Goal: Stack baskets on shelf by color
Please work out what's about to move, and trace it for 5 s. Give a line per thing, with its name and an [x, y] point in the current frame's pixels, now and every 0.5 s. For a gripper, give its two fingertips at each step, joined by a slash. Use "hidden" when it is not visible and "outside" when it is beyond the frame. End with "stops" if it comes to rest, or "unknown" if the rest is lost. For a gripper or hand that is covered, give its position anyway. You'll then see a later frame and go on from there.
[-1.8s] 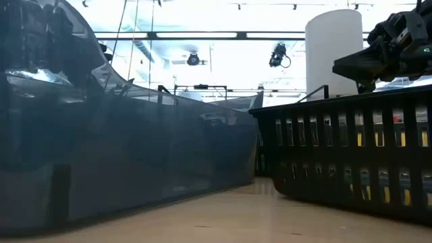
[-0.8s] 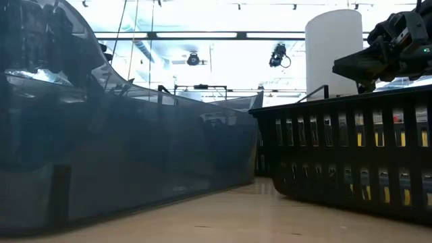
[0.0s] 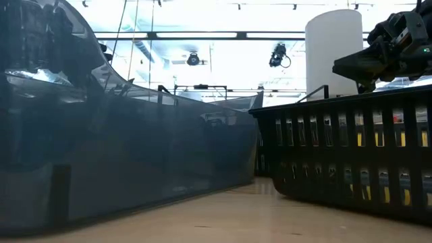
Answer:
robot's right gripper: [333, 65]/[331, 70] [333, 65]/[331, 70] [331, 69]/[329, 71] [328, 51]/[328, 55] [328, 49]/[327, 54] [321, 70]/[320, 74] [318, 84]/[317, 90] [328, 100]/[329, 103] [337, 100]/[339, 107] [349, 125]/[350, 128] [354, 144]/[354, 144]

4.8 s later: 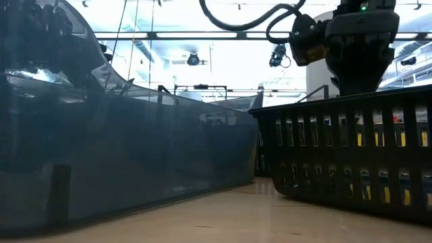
yellow plastic basket: [397, 167] [397, 167] [395, 144] [390, 90] [395, 95] [394, 116] [387, 145] [383, 148] [382, 154] [383, 162] [383, 162]
robot's right gripper: [346, 129]/[348, 131] [359, 149]/[359, 149] [374, 130]/[374, 130] [373, 77]/[373, 78] [391, 82]/[391, 82] [381, 106]/[381, 106] [374, 121]/[374, 120] [375, 121]/[374, 121] [381, 122]/[379, 121] [393, 99]/[391, 103] outside

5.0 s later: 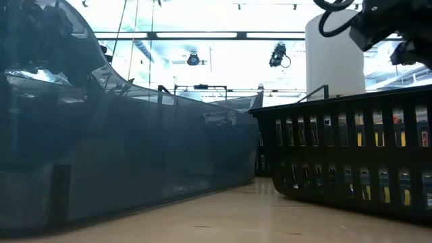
yellow plastic basket: hidden hidden hidden hidden hidden hidden hidden hidden hidden [428, 65] [409, 60]
robot's right gripper: outside outside outside outside outside outside outside outside outside outside [430, 42]/[429, 43]

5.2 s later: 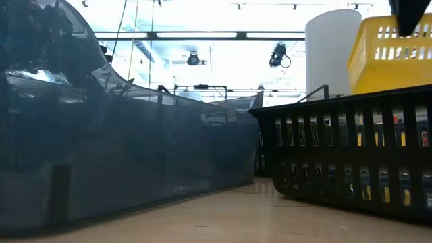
yellow plastic basket: [383, 162] [383, 162] [383, 162] [383, 162] [384, 162] [384, 162] [385, 162] [377, 107] [329, 77] hidden hidden
yellow plastic basket: [400, 57] [393, 83] [388, 114] [383, 144] [380, 149] [382, 154] [384, 158] [378, 103] [330, 74] hidden hidden
yellow plastic basket: [383, 167] [383, 167] [383, 167] [383, 167] [384, 167] [384, 166] [385, 166] [377, 112] [328, 81] hidden hidden
robot's right gripper: [405, 38]/[405, 38] [386, 73]/[386, 73] [377, 106]/[377, 106] [377, 118]/[376, 118] [380, 119]/[379, 118] [376, 136]/[373, 134] [386, 147]/[386, 147] [381, 92]/[380, 93] [325, 50]/[324, 51] [286, 82]/[285, 82] [284, 114]/[283, 114]

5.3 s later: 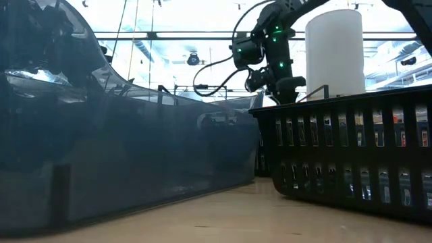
robot's right gripper: [287, 122]/[286, 122] [292, 122]/[291, 122] [295, 122]/[294, 122] [298, 121]/[297, 121] [298, 111]/[298, 112] [296, 103]/[293, 103] [286, 105]/[284, 105] [282, 116]/[281, 116] [294, 123]/[292, 122] [303, 122]/[300, 121] [308, 121]/[305, 120]

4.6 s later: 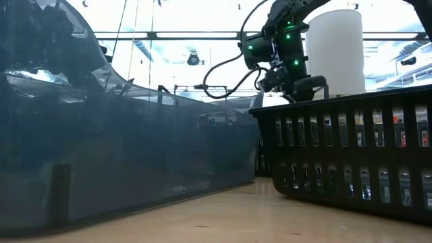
robot's right gripper: [303, 122]/[301, 121] [310, 121]/[306, 120] [314, 120]/[311, 119] [319, 117]/[315, 117] [319, 117]/[315, 116] [319, 117]/[314, 115] [306, 109]/[299, 107] [275, 86]/[273, 87] [276, 88]/[269, 93] [282, 79]/[273, 87] [321, 109]/[298, 110]

